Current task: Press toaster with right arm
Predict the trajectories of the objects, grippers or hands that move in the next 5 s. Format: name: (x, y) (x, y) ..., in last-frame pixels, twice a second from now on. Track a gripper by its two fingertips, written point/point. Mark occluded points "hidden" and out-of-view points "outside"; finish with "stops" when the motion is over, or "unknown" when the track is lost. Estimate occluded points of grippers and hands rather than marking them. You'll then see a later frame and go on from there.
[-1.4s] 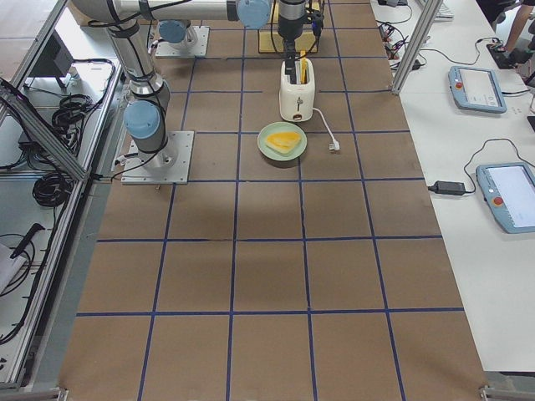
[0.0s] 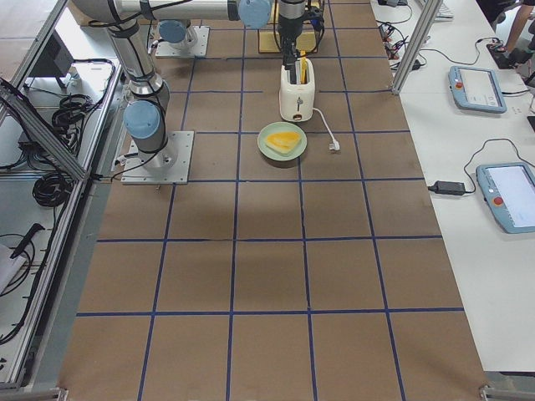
toaster lever: (299, 101) (299, 101) (299, 101) (299, 101) (299, 101) (299, 103) (299, 106) stops
black robot gripper: (289, 71)/(289, 69) (294, 70)/(296, 69) (296, 78)/(298, 77) (297, 88)/(298, 87) (298, 98)/(299, 98) (298, 101)/(300, 101) (298, 104)/(300, 104) (298, 107)/(300, 107) (298, 110)/(300, 110) (298, 112)/(300, 112) (300, 108)/(302, 108)

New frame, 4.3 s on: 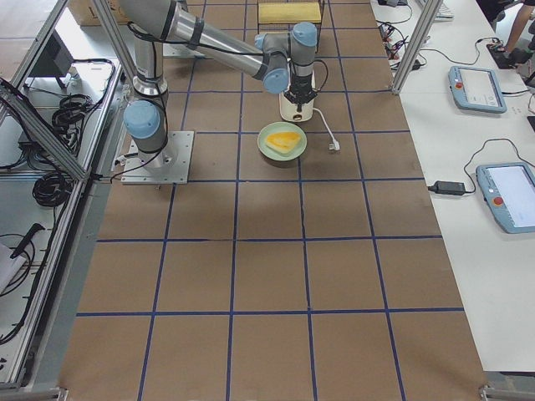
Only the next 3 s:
toaster lever: (299, 113) (299, 113) (299, 104) stops
black robot gripper: (298, 112)/(300, 112) (298, 112)/(300, 112) (303, 99)/(305, 99) (303, 84)/(305, 84) (300, 69)/(302, 68) (297, 69)/(298, 68) (293, 68)/(294, 67)

